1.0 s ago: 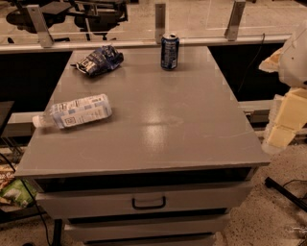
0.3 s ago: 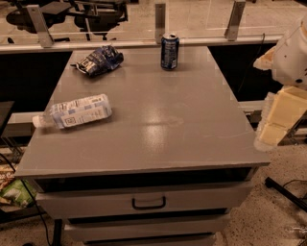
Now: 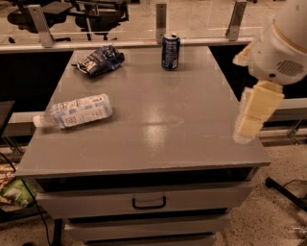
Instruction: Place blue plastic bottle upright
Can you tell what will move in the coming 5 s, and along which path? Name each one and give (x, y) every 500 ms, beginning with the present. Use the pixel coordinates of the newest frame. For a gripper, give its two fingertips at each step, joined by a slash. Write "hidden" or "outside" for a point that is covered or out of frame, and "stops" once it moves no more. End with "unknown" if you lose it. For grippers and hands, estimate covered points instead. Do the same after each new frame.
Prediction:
clear plastic water bottle: (76, 112) (76, 112) (76, 112) (76, 112) (76, 112) (76, 112) (76, 112) (76, 112) (76, 112) (76, 109) (78, 100)
robot gripper with yellow fingers: (241, 140)/(238, 125) (206, 126)/(204, 111) (174, 115)/(172, 101) (147, 109)/(145, 95) (125, 111)/(123, 95) (106, 118)/(105, 101) (92, 125)/(90, 106) (79, 131)/(78, 111) (74, 133)/(73, 110) (73, 123)/(72, 109) (75, 113)/(74, 99)

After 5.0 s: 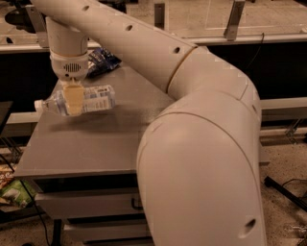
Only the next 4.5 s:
clear plastic water bottle: (78, 100) (84, 86) (91, 79) (97, 76) (104, 73) (109, 74) (109, 78) (107, 82) (106, 84) (106, 85)
robot gripper with yellow fingers: (75, 113)/(74, 99) (78, 96)/(80, 84) (83, 88)/(86, 76) (89, 83)/(93, 71) (94, 79)/(99, 66) (97, 81)/(102, 66) (98, 85)/(102, 69) (97, 89)/(101, 72) (96, 92)/(100, 74) (95, 93)/(100, 75)

